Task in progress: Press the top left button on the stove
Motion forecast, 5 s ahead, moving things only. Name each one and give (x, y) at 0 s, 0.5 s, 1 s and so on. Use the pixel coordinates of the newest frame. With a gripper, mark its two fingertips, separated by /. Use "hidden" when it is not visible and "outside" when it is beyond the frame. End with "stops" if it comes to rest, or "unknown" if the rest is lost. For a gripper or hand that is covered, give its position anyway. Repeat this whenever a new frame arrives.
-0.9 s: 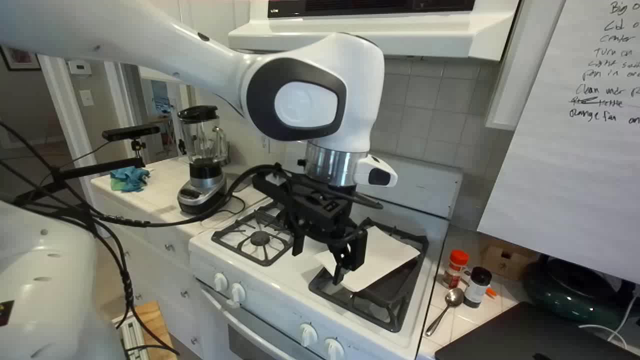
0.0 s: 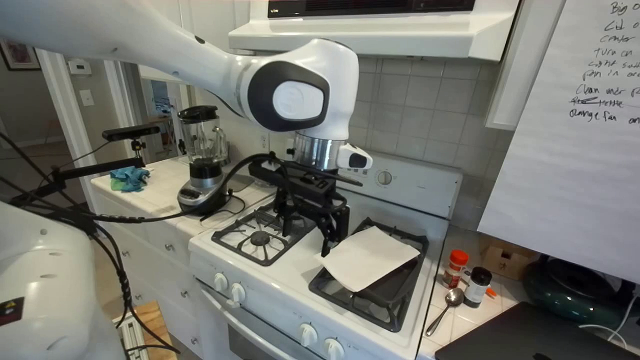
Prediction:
gripper: (327, 256)/(291, 237) (313, 235)/(291, 227) (305, 210)/(302, 209) (307, 192)/(306, 192) (310, 178)/(310, 178) (312, 170)/(311, 170) (314, 170)/(314, 170) (314, 172)/(313, 172) (317, 171)/(317, 171) (321, 168)/(321, 168) (325, 166)/(325, 166)

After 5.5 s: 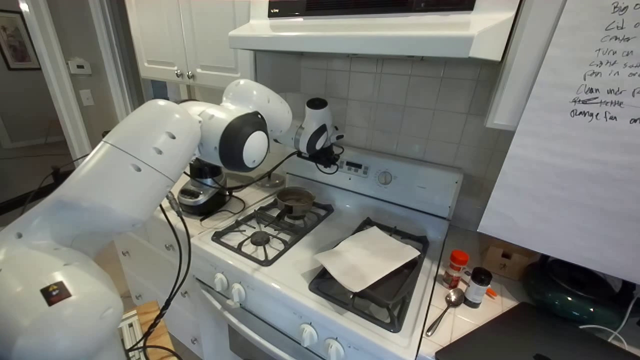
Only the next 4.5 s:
gripper: (327, 166)/(326, 166) (327, 167)/(327, 166) (328, 167)/(327, 167) (328, 171)/(328, 171) (331, 172)/(326, 170) (337, 168)/(322, 163) (335, 174)/(316, 167) (326, 177)/(306, 171) (310, 189)/(288, 181) unknown

